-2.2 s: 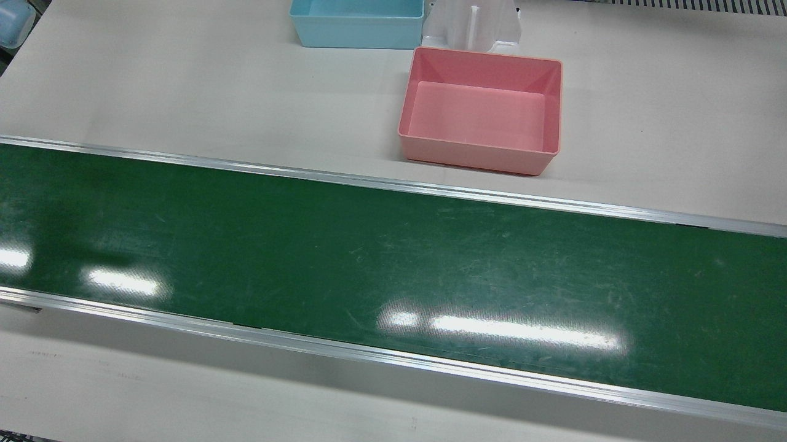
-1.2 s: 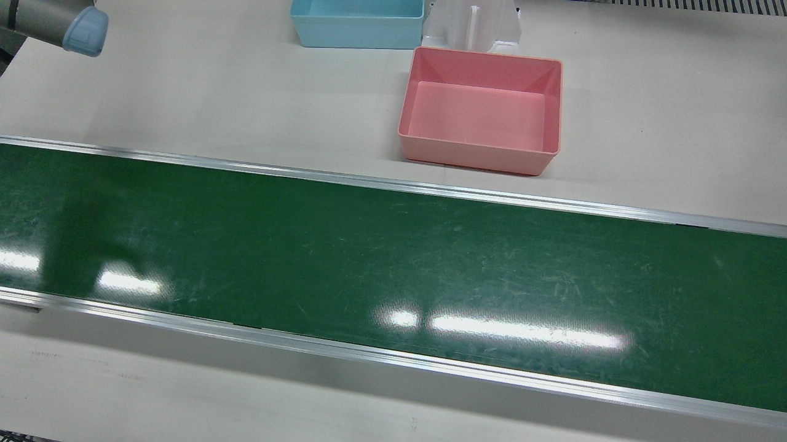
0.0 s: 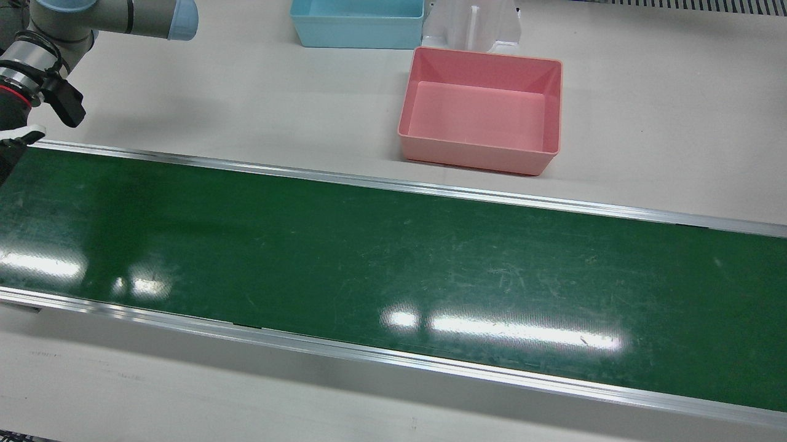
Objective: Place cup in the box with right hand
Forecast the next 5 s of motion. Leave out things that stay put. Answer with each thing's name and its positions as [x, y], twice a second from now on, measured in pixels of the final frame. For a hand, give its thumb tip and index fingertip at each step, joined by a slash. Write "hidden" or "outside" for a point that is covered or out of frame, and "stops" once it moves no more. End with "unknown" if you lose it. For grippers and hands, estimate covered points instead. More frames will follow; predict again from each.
blue plastic cup: hidden hidden hidden hidden hidden hidden hidden hidden [785, 330] [774, 322] [755, 315]
five-fingered robot hand: [43, 134]/[0, 252] [32, 125]/[0, 245] [21, 117]/[0, 239] [12, 110]/[0, 233] outside outside outside outside [79, 197]/[27, 264] [107, 100]/[11, 242] [130, 110]/[44, 244]

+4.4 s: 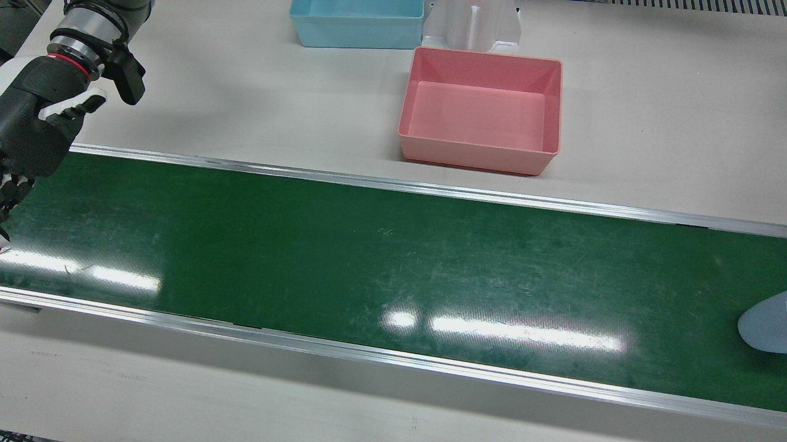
blue plastic cup: [777, 323] [758, 316] [736, 310] [710, 306] [682, 301] [652, 297] [623, 293] [595, 289] [568, 285] [540, 281] [512, 277]
five-fingered robot hand: [103, 98]/[6, 242] [127, 108]/[39, 244] [143, 114]/[61, 245] [146, 115]/[61, 245] [149, 131]/[79, 256] [153, 152]/[103, 271] [156, 173]/[126, 287] [171, 177]/[137, 288] [190, 173]/[143, 285] [199, 175]/[148, 286] [203, 180]/[152, 290]

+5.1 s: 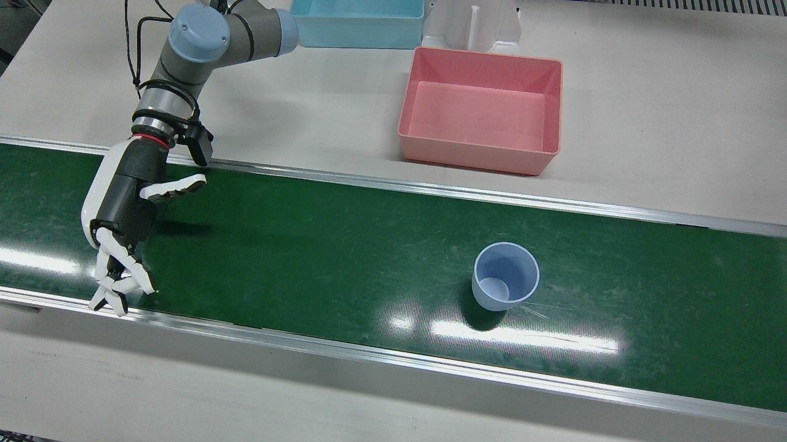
blue plastic cup: [505, 276] [476, 272] [446, 268] [418, 264] [390, 261] [364, 257] [339, 254] [313, 250] [290, 247] [266, 243] [243, 241]
five-fingered robot hand: [204, 182]/[153, 291] [204, 183]/[150, 293] [203, 185]/[148, 295] [208, 187]/[150, 295] [215, 190]/[154, 295] [219, 190]/[158, 294] [221, 188]/[161, 294] [223, 187]/[165, 293] [225, 188]/[167, 293] [227, 190]/[169, 293] [229, 193]/[171, 295]

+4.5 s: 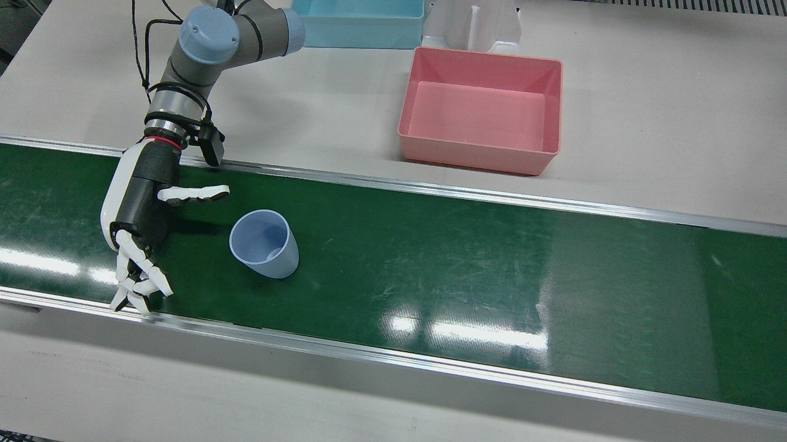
blue plastic cup: [264, 243] [241, 241] [217, 239] [194, 237] [209, 187] [226, 136] [243, 85] [359, 60] [453, 54] [486, 85] [520, 116]
five-fingered robot hand: [228, 190]/[170, 293] [230, 194]/[171, 295] [232, 197]/[173, 296] [234, 200]/[175, 297] [252, 153]/[208, 242] [271, 105]/[242, 184] [289, 57]/[276, 127] [389, 27]/[386, 79] [465, 7]/[472, 52] [476, 5]/[497, 69] [487, 3]/[522, 86]

